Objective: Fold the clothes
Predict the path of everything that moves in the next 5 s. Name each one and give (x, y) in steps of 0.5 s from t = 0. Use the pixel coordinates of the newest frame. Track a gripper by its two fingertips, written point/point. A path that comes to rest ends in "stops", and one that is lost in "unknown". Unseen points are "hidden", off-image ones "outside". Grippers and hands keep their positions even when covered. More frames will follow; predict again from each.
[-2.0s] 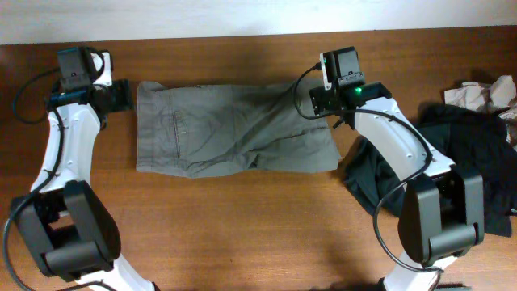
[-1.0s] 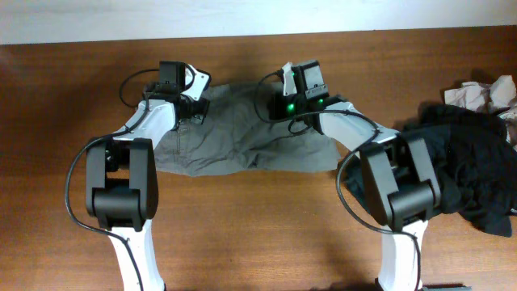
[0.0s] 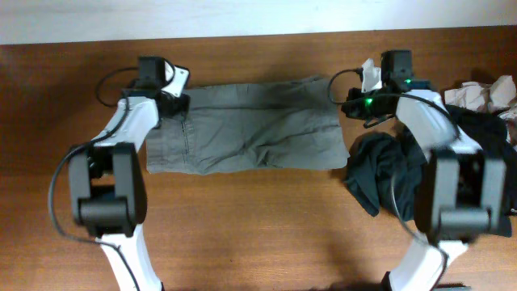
grey shorts: (246, 127) (246, 127) (246, 127) (243, 127) (232, 129) (234, 129) (244, 132) (269, 131) stops
robot's left gripper: (179, 104)/(180, 105) (189, 111)/(192, 112) (209, 144)/(211, 145) (204, 150)/(205, 151) (190, 150)/(192, 150) (196, 151)/(199, 152) (196, 152)/(198, 152) (186, 151)/(187, 151) (176, 133)/(176, 133) (191, 132)/(191, 132) (178, 146)/(178, 146)
robot's right gripper: (343, 108)/(345, 108) (309, 128)/(309, 128) (284, 152)/(284, 152) (330, 162)/(330, 162) (332, 155)/(332, 155) (245, 135)/(245, 135) (262, 167)/(262, 167) (304, 160)/(304, 160) (303, 161)/(304, 161) (296, 164)/(296, 164) (306, 149)/(306, 149)

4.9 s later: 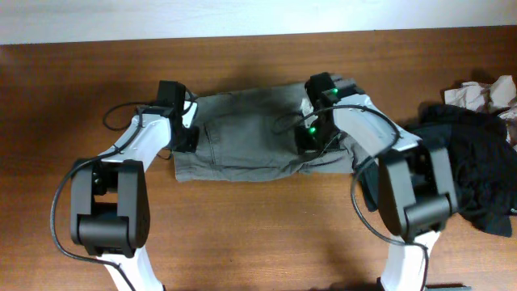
grey shorts: (270, 132) (270, 132) (270, 132) (270, 132) (265, 133) (280, 132) (279, 134) (260, 138) (252, 138) (252, 135) (252, 133)
robot's left gripper: (184, 145)/(184, 145) (155, 147)/(155, 147) (157, 144)/(161, 144) (147, 120)/(161, 121) (146, 120)/(160, 121) (146, 121)/(160, 121) (146, 120)/(159, 120) (137, 112)/(152, 113) stops
robot's right gripper: (303, 155)/(303, 155) (324, 136)/(324, 136) (358, 118)/(382, 128) (348, 121)/(369, 129) (338, 131)/(343, 132) (354, 130)/(354, 130) (333, 110)/(334, 110) (265, 112)/(265, 112) (233, 127)/(233, 127) (216, 134)/(235, 124) (304, 92)/(304, 92)

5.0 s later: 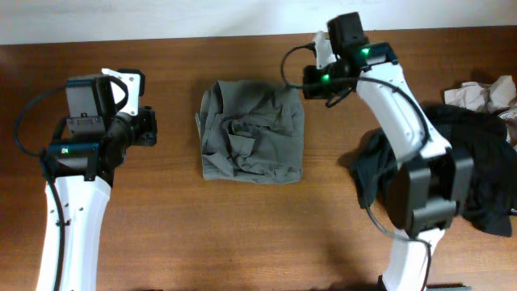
grey shorts: (252, 133) (251, 133) (250, 133) (250, 133) (250, 133) (251, 134) (251, 134) (251, 134) (250, 134) (242, 136) (284, 137)
robot's left gripper: (138, 115)/(153, 115) (138, 115)/(153, 115) (138, 114)/(153, 115) (170, 116)/(179, 117) (228, 146)/(228, 146) (228, 162)/(228, 162) (228, 158)/(228, 158) (221, 112)/(233, 119) (220, 126)/(231, 132) stops
robot's right gripper: (304, 92)/(304, 92) (281, 115)/(281, 115) (223, 122)/(223, 122) (261, 89)/(261, 89) (260, 91)/(260, 91) (253, 88)/(253, 88) (281, 84)/(298, 87) (305, 112)/(329, 116) (281, 127)/(302, 129) (273, 138)/(273, 138) (319, 131)/(319, 131)

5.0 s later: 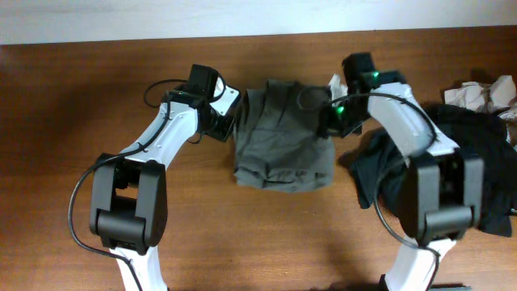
grey shorts: (284, 137) (268, 134) (271, 133) (274, 135) (273, 136) (267, 140) (259, 142) (254, 143) (253, 143) (248, 143) (242, 144)
robot's left gripper: (221, 127)/(233, 131) (240, 128)/(247, 130) (251, 121)/(254, 121) (275, 136)/(278, 135) (277, 139)/(280, 138) (274, 141)/(277, 141) (259, 145)/(262, 144) (236, 131)/(242, 131) (203, 136)/(204, 135) (216, 145)/(217, 145) (218, 146)/(218, 146)
robot's right gripper: (319, 131)/(319, 131) (288, 125)/(289, 125) (299, 122)/(299, 122) (300, 124)/(300, 124) (295, 123)/(296, 123) (265, 123)/(265, 123) (259, 129)/(259, 129) (258, 130)/(259, 129) (258, 130)/(259, 130) (251, 127)/(252, 127) (235, 131)/(235, 131)

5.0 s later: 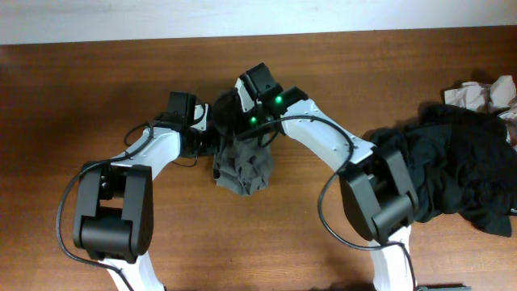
grey shorts: (242, 144) (244, 145) (264, 139) (268, 137) (268, 137) (268, 139) (268, 139) (268, 139) (268, 139) (268, 139) (276, 138)
robot's left gripper: (218, 146)/(218, 146) (219, 148)/(219, 148) (219, 148)/(220, 148) (216, 147)/(218, 147) (242, 100)/(246, 101) (245, 126)/(246, 126) (209, 105)/(220, 107) (182, 110)/(218, 109) (193, 144)/(222, 133) (211, 152)/(236, 139) (232, 153)/(258, 143)
robot's right gripper: (235, 131)/(235, 131) (222, 138)/(240, 134) (286, 105)/(302, 105) (293, 119)/(304, 118) (296, 151)/(301, 151) (304, 180)/(310, 180) (309, 179)/(318, 178) (305, 153)/(333, 149) stops

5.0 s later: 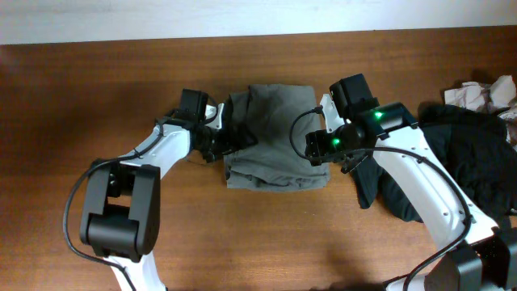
grey shorts: (276, 138) (285, 136) (287, 135) (287, 135) (287, 135) (287, 136) (285, 132) (280, 123) (274, 114) (247, 97) (155, 66)
robot's left gripper: (232, 153)/(258, 143) (243, 150)/(255, 142) (244, 150)/(265, 131) (244, 150)/(265, 131) (238, 156)/(260, 138) (242, 149)/(261, 135) (254, 148)/(264, 138) (262, 148)/(262, 148) (263, 137)/(264, 137) (250, 98)/(251, 98) (118, 64)/(119, 63)
robot's right gripper: (307, 155)/(333, 151) (308, 156)/(332, 152) (308, 153)/(330, 150) (305, 137)/(305, 137) (297, 147)/(297, 147) (295, 151)/(295, 151) (294, 151)/(294, 151) (293, 153)/(294, 153) (311, 141)/(311, 141) (333, 132)/(333, 132) (333, 134)/(333, 134)

